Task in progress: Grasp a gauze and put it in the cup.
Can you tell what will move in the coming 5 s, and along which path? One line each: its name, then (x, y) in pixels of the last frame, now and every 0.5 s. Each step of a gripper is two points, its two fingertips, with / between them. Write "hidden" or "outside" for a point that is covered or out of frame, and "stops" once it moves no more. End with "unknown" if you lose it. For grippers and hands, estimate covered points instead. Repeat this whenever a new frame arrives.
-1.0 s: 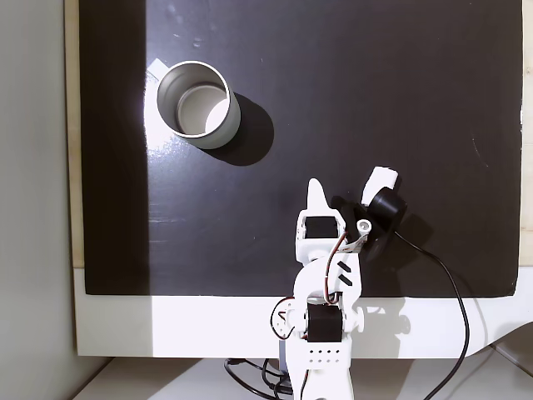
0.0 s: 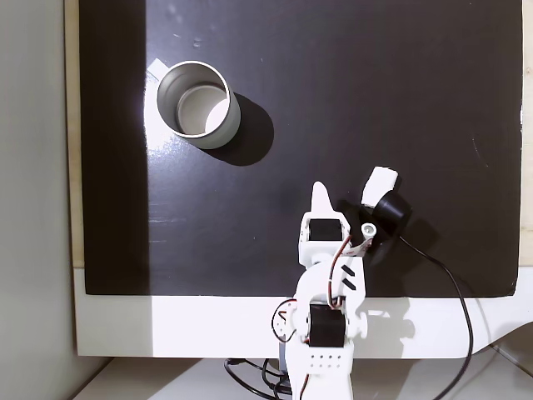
gripper: (322, 183)/(322, 183) (352, 202)/(352, 202) (404, 201)/(400, 190) (398, 212)/(374, 192) (397, 208)/(374, 189) (395, 201)/(373, 183) (387, 198)/(368, 183) (390, 195)/(385, 191) (400, 167)/(396, 162) (392, 142)/(388, 136) (313, 102)/(309, 94)

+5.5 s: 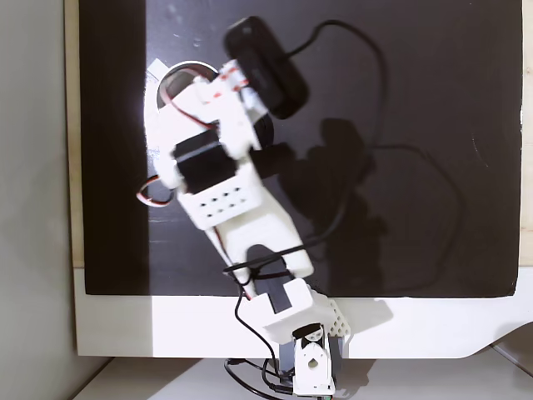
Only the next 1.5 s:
gripper: (207, 109)/(202, 102) (185, 120)/(180, 114) (190, 106)/(174, 84) (189, 107)/(168, 78)

